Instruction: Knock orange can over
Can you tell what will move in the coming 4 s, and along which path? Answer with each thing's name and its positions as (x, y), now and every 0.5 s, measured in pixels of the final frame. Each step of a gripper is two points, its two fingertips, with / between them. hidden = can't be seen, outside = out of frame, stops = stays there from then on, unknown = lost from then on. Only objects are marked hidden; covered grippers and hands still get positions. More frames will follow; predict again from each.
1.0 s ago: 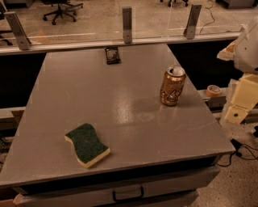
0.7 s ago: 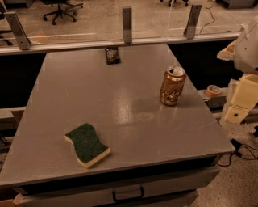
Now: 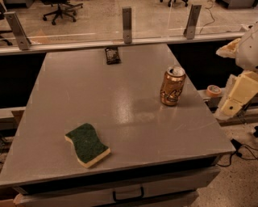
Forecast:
orange soda can: (173, 86) (173, 86) (172, 86) (172, 86) (171, 86) (142, 94) (128, 97) (120, 97) (113, 97)
robot gripper: (218, 116)/(217, 53) (203, 104)/(206, 53) (190, 102)/(194, 58) (179, 104)/(181, 63) (167, 107)/(168, 69) (138, 108)/(135, 67) (139, 100)/(135, 57) (153, 87)/(153, 44) (167, 74)/(170, 31)

